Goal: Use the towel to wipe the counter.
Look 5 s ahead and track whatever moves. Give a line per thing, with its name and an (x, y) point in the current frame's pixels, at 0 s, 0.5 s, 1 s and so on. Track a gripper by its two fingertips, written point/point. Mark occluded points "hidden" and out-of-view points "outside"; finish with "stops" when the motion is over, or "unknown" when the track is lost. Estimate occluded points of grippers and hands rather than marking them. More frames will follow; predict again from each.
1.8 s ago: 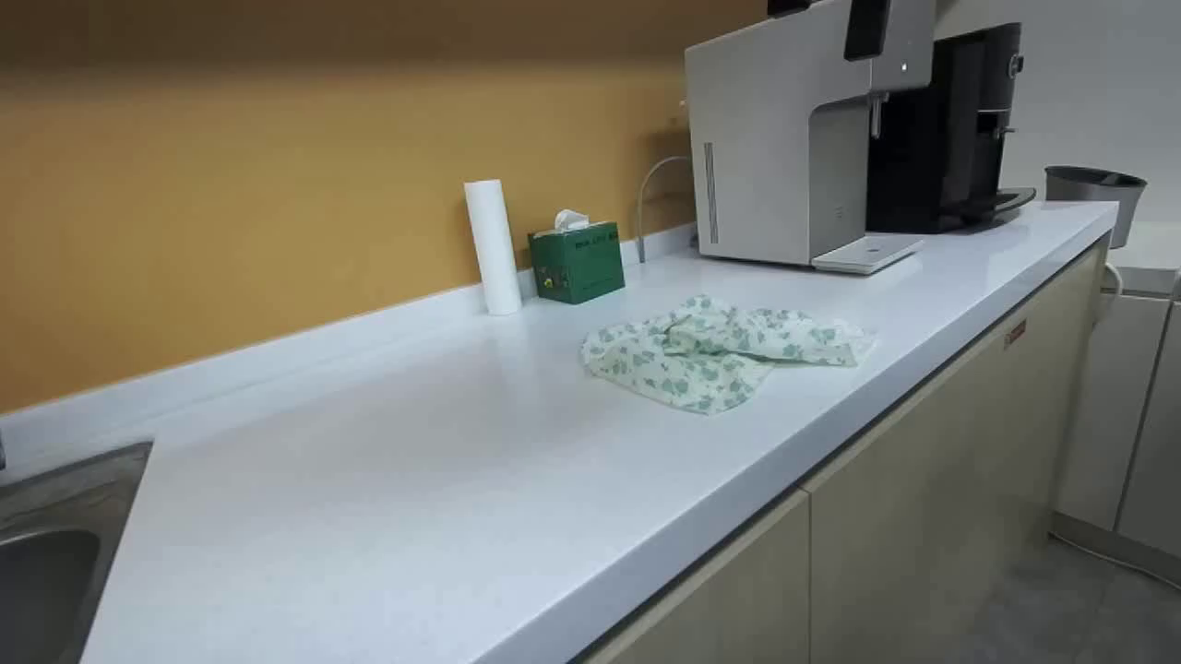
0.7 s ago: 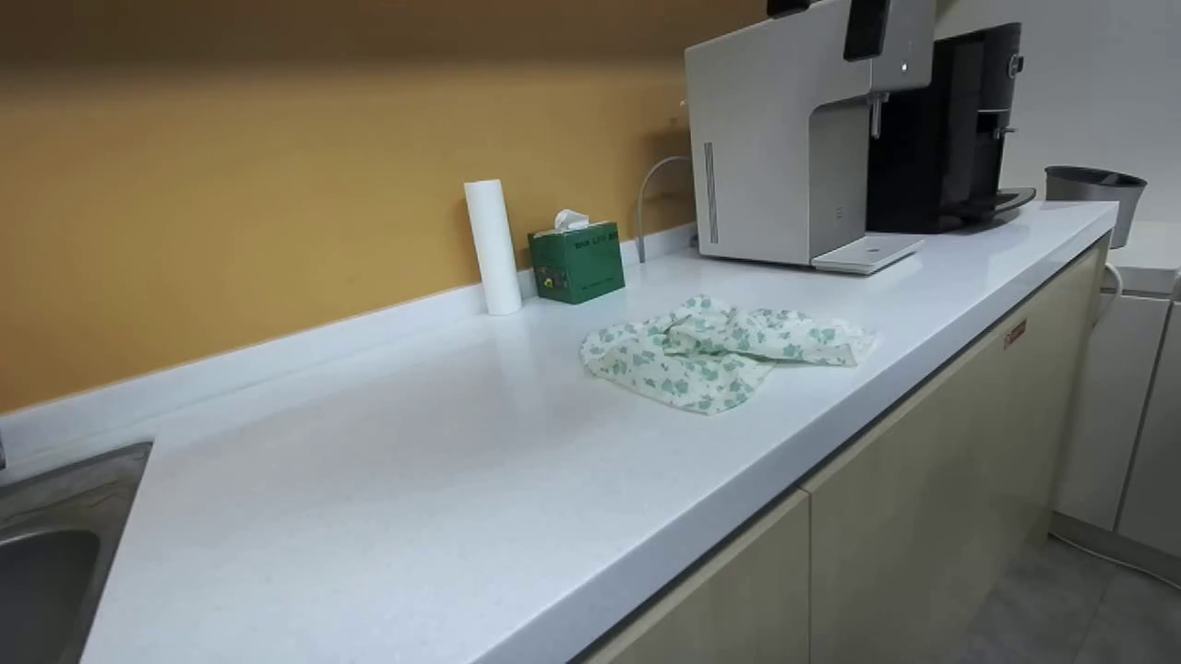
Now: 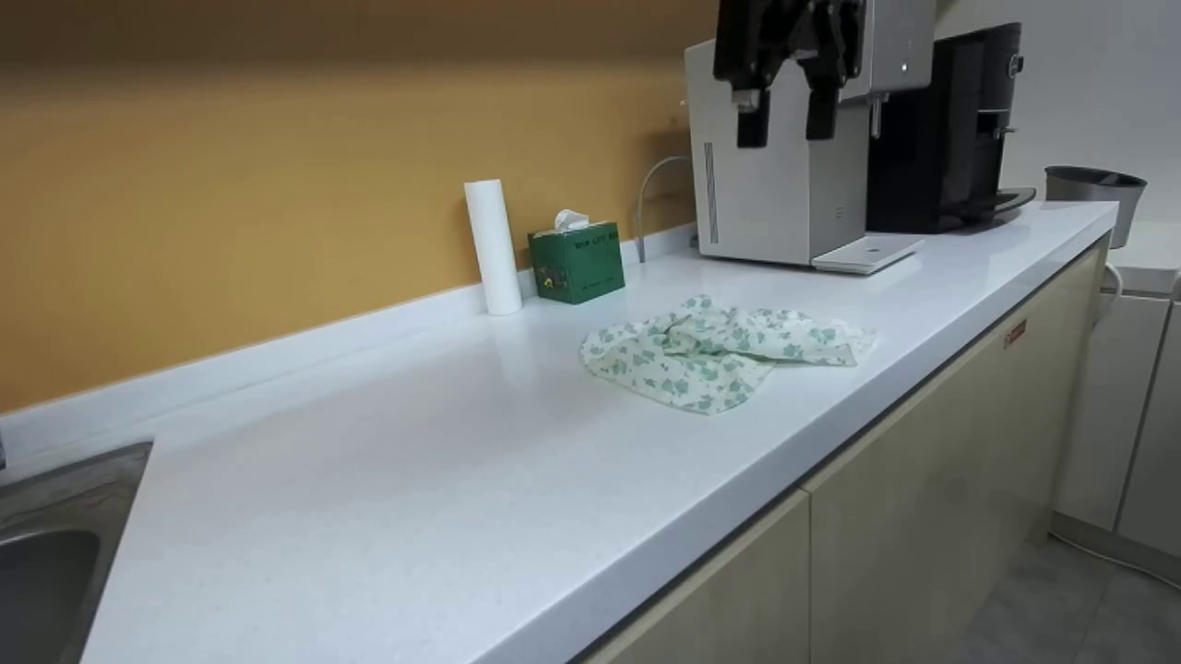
white towel with green pattern: (720, 352) (720, 352) (720, 352) (720, 352) (709, 357) (697, 362) (687, 367) (748, 340) (793, 321) (738, 351) (718, 377)
gripper: (814, 141)/(754, 151) (782, 223)/(727, 243) (776, 237)/(721, 259) (775, 284)/(721, 306) (752, 328)/(715, 343) (720, 348)/(712, 351) (706, 356)/(704, 356) (760, 331)/(758, 332) (810, 311)/(808, 311) (754, 335)/(752, 335) (709, 374)/(707, 374)

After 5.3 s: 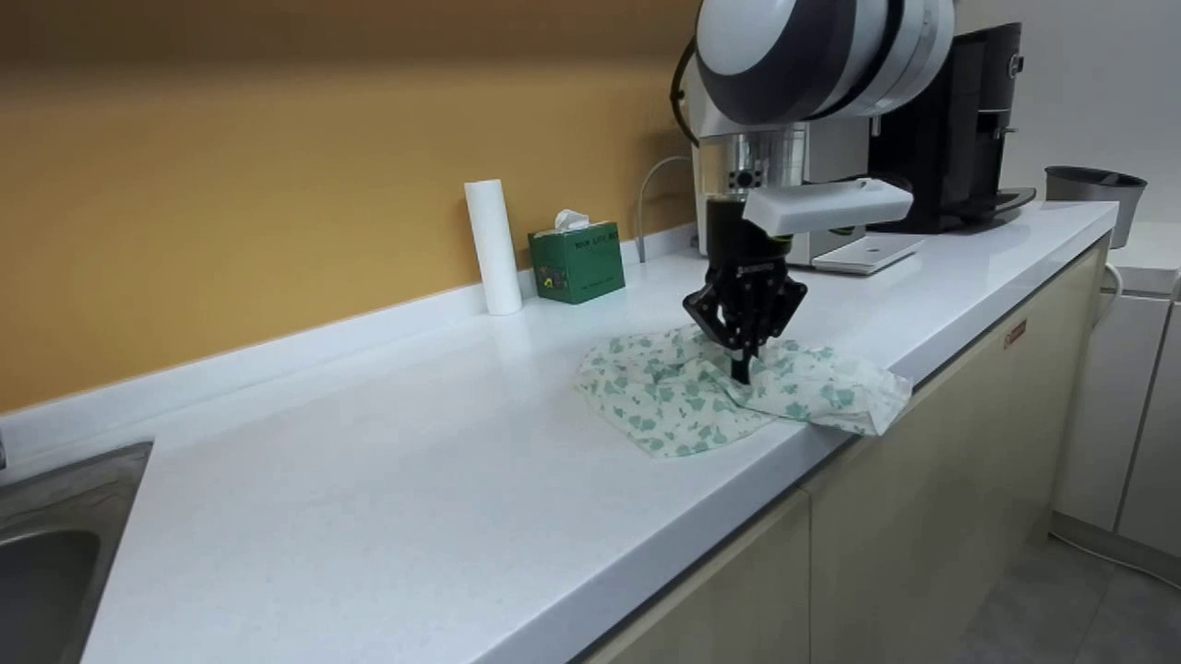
white towel with green pattern: (734, 387) (807, 367) (785, 350) (757, 334) (693, 334) (618, 347) (624, 335) (664, 311) (733, 314) (780, 350) (764, 355)
gripper: (745, 378)/(743, 379) (832, 354)/(830, 355) (845, 329)/(843, 329) (781, 320)/(779, 320) (697, 329)/(695, 330) (614, 348)/(612, 348) (614, 333)/(612, 333) (675, 303)/(673, 303) (740, 308)/(738, 309) (791, 347)/(790, 348) (779, 350)/(778, 351)

